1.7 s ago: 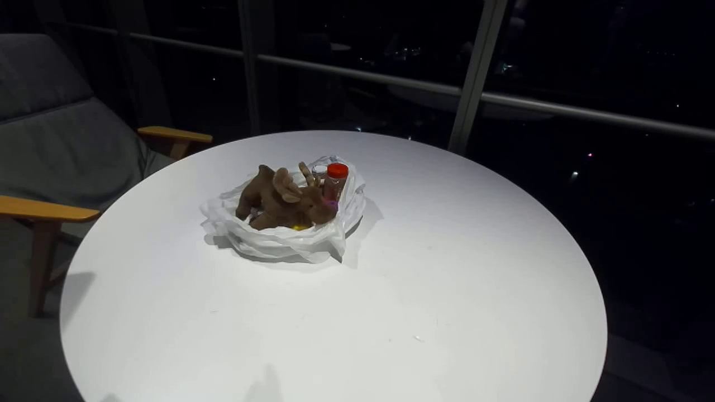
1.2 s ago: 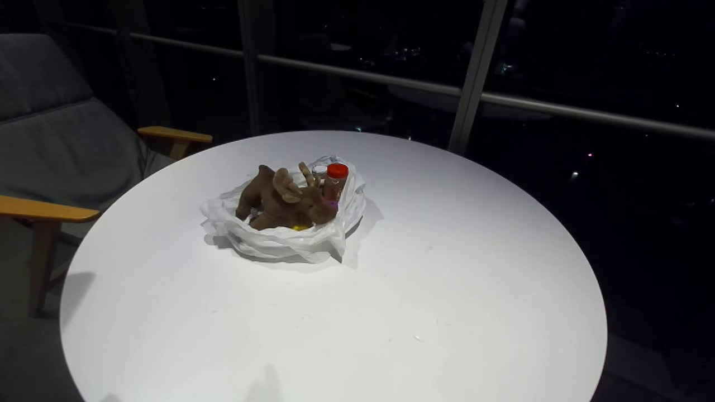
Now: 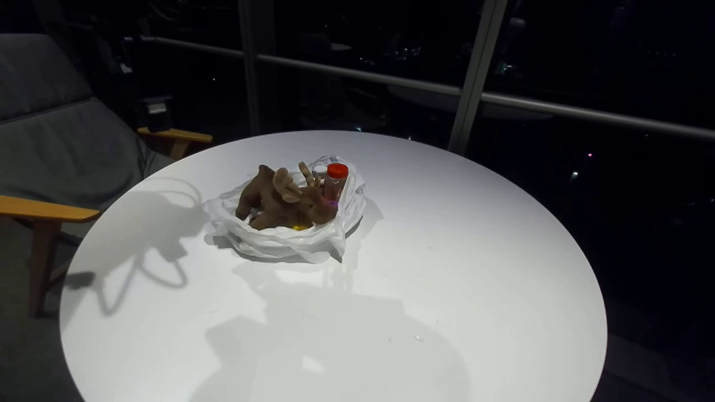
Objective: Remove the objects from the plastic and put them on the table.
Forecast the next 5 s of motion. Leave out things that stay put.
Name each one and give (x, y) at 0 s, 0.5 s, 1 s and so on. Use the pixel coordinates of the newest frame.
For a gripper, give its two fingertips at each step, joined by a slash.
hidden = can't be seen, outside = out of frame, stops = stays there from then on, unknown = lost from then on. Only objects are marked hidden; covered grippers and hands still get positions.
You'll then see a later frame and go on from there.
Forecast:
brown plush moose: (284, 200) (284, 200) (284, 200) (282, 200) (281, 200) (279, 200) (294, 186) (310, 172) (329, 167) (365, 223) (409, 270)
gripper: (158, 127)/(134, 104) (252, 156)/(234, 138) (285, 175)/(270, 159) (302, 194)/(289, 179) (308, 200)/(297, 188) (304, 199)/(301, 194) (296, 175)/(295, 174) (302, 123)/(301, 122) (361, 134)/(360, 133) (396, 204)/(393, 203) (416, 195)/(403, 195)

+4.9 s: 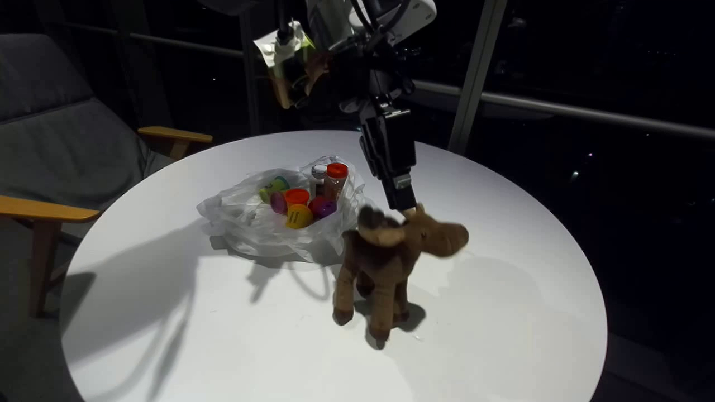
brown plush moose: (392, 264) (450, 285) stops
spice jar with red lid: (335, 185) (335, 185) (335, 185) (335, 185) (335, 185) (335, 185) (335, 185) (335, 182) (334, 178) (324, 169) (302, 180)
gripper: (411, 208)/(403, 207) (386, 142)/(367, 142) (295, 125)/(276, 118) (276, 153)/(255, 136) (306, 162)/(285, 144) (329, 168)/(309, 150) (334, 176)/(314, 159) (340, 178)/(330, 169) (342, 177)/(332, 168) (331, 151)/(321, 142) (300, 156)/(293, 144)

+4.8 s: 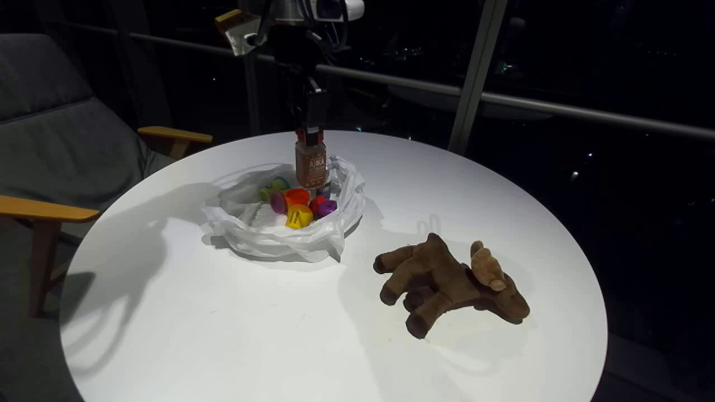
spice jar with red lid: (311, 159) (290, 212) (296, 264) (302, 287) (302, 298) stops
gripper: (313, 144)/(304, 135) (285, 200)/(282, 184) (288, 255)/(290, 231) (295, 281)/(297, 254) (305, 277)/(306, 231) (305, 180)/(293, 148) (268, 133)/(244, 119) (283, 148)/(254, 139) (311, 166)/(282, 158) (325, 179)/(297, 172) (333, 178)/(309, 173)

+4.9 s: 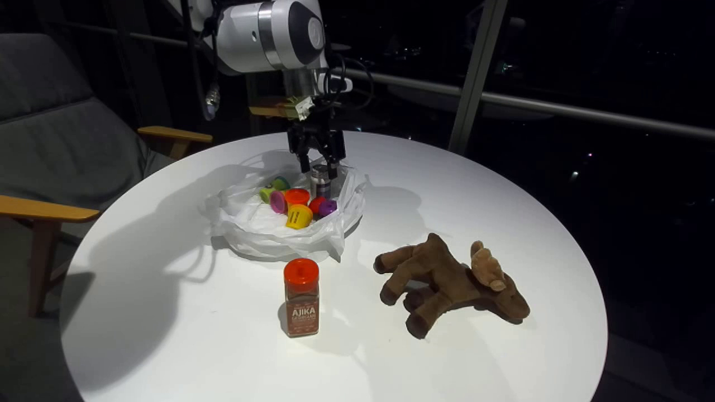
white bottle with blue label: (320, 183) (320, 181) (319, 165) (320, 130) (331, 152) (328, 226) (340, 245) (354, 260) (357, 260) (360, 266) (360, 267)
gripper: (333, 178)/(308, 172) (326, 176)/(313, 173) (324, 156)/(310, 154) (326, 118)/(313, 115) (335, 142)/(323, 137) (331, 218)/(323, 203) (324, 254)/(321, 234) (353, 258)/(347, 238) (357, 256)/(350, 239) (366, 254)/(353, 228) (353, 173)/(336, 147)

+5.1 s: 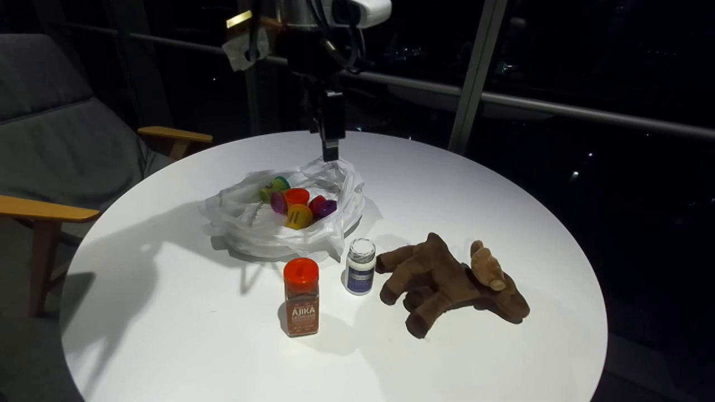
purple plastic toy: (326, 209) (326, 209) (326, 209) (326, 209) (328, 208) (339, 205) stops
gripper: (333, 160)/(318, 135) (291, 170)/(285, 144) (299, 194)/(298, 168) (315, 209)/(316, 185) (323, 219)/(325, 197) (334, 213)/(335, 204) (333, 213)/(333, 211) (332, 217)/(329, 204) (343, 209)/(338, 191) (347, 211)/(342, 193) (350, 217)/(345, 199)

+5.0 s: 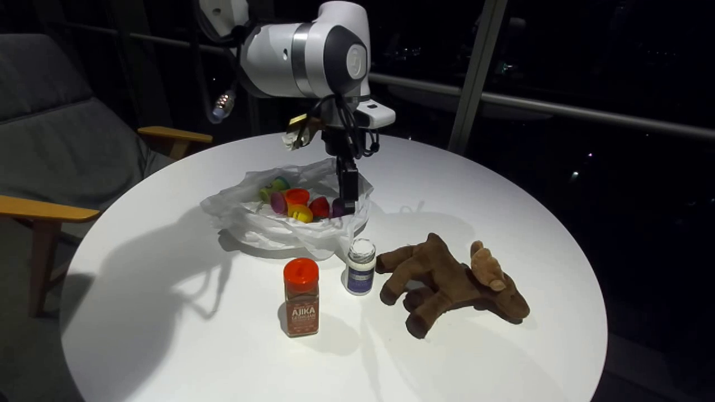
purple plastic toy: (341, 208) (338, 205) (329, 200) (314, 172) (312, 177) (311, 251) (309, 299) (341, 309) (354, 311) (357, 308) (360, 306)
gripper: (350, 217)/(345, 199) (343, 215)/(341, 204) (333, 204)/(331, 194) (315, 170)/(314, 158) (309, 175)/(315, 157) (298, 269)/(318, 236) (300, 314)/(320, 275) (325, 321)/(335, 288) (363, 309)/(373, 280) (359, 314)/(369, 283) (384, 308)/(395, 260)

